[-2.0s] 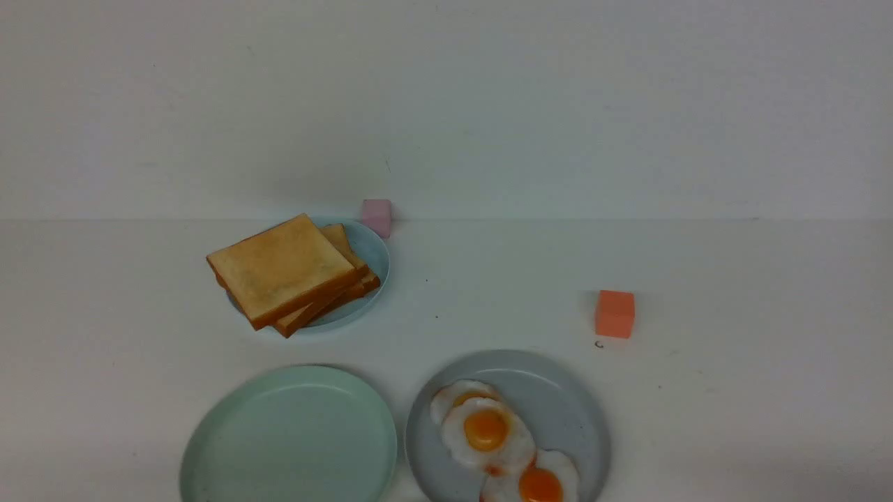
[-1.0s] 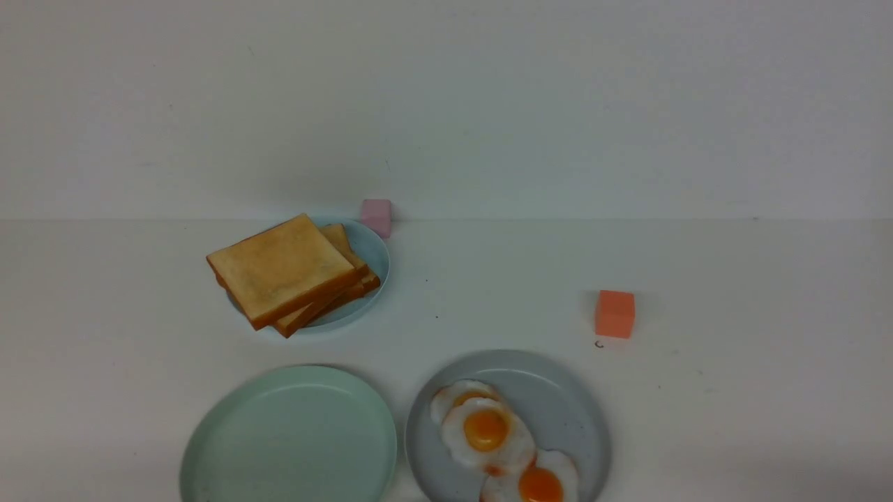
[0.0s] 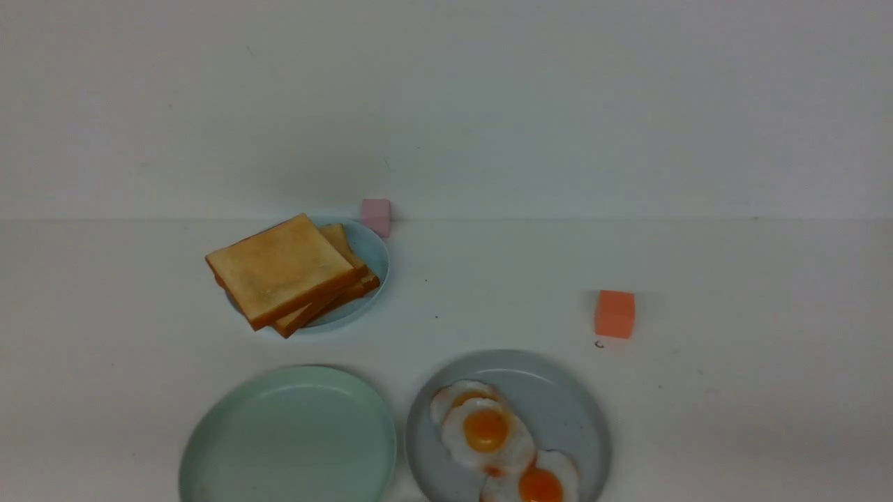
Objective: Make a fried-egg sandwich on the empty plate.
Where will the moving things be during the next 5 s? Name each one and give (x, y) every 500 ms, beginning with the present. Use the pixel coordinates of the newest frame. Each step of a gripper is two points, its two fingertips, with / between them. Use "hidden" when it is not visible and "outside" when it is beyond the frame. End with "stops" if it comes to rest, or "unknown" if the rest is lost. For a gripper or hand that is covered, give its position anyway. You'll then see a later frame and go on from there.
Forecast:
toast slice: (282, 269) (282, 269) (282, 269) (282, 269) (282, 269) (291, 267) (294, 259) (289, 329) (287, 451) stops
robot's left gripper: outside outside (90, 317)/(119, 295) (200, 316)/(228, 296) (220, 307)/(251, 282) (245, 297)/(268, 280) (252, 288)/(253, 287) (223, 372)/(225, 371) (225, 480)/(231, 477) (197, 452)/(248, 431) (224, 460)/(230, 463)
robot's right gripper: outside outside (873, 260)/outside (709, 344)/(746, 338) (709, 360)/(748, 351) (709, 365)/(749, 356) (711, 374)/(750, 365) (713, 386)/(752, 376) (703, 388)/(741, 380) (608, 412)/(638, 403) (540, 389)/(565, 382)

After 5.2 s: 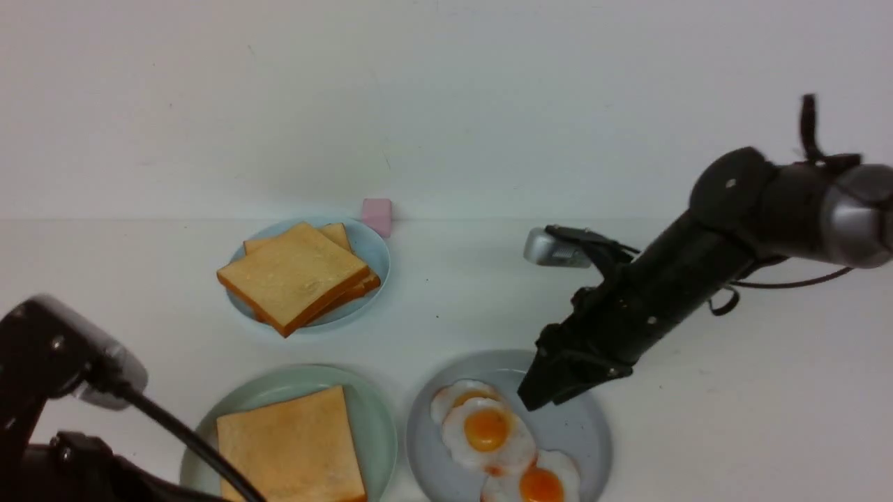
fried egg: (487, 436) (487, 436) (487, 436) (487, 436) (487, 436) (487, 436) (487, 436) (484, 431) (490, 431) (437, 410) (364, 424)
robot's right gripper: (525, 401)/(549, 395) (501, 412)/(523, 410) (501, 415)/(515, 415) (502, 370)/(502, 370) (517, 391)/(531, 390) (502, 410)/(521, 412) (502, 417)/(517, 418) (506, 417)/(513, 418) (513, 419)/(515, 419) (461, 399)/(463, 399) (318, 412)/(327, 411)

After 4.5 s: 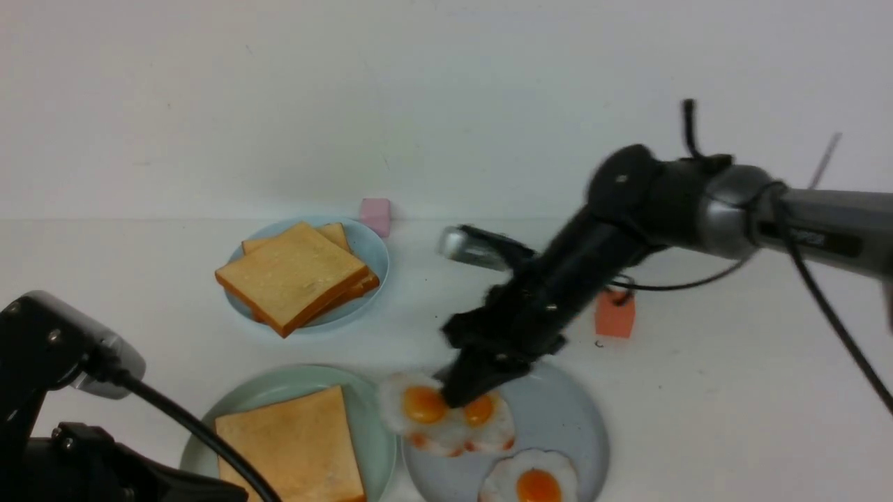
fried egg: (421, 413) (360, 425) (298, 438) (290, 439) (290, 439) (290, 439) (290, 439) hidden hidden hidden hidden
toast slice: (293, 278) (293, 278) (293, 278) (293, 278) (294, 277) (302, 275) (301, 316) (288, 437) stops
robot's left gripper: outside outside (223, 392)/(232, 389) (202, 320)/(230, 294) (235, 303)/(265, 273) (251, 281)/(253, 279) (245, 303)/(248, 301) (221, 430)/(225, 428) (190, 417)/(233, 390) (157, 423)/(204, 425) outside
robot's right gripper: (449, 399)/(451, 399) (316, 412)/(327, 411) (382, 284)/(439, 264) (456, 354)/(511, 306) (499, 402)/(550, 344) (496, 425)/(546, 367) (503, 417)/(553, 358) (501, 401)/(551, 343) (570, 418)/(572, 416) (772, 461)/(773, 460) (804, 476)/(805, 475)

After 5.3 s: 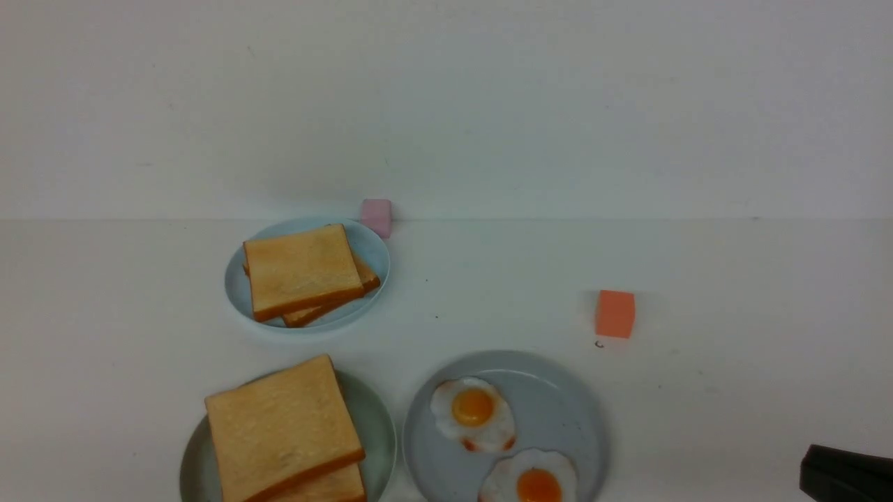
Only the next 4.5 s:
robot's right gripper: (804, 477)/(805, 474) (804, 478)/(806, 474) (805, 480)/(808, 475) (804, 483)/(808, 476) outside/(804, 499) outside outside stops

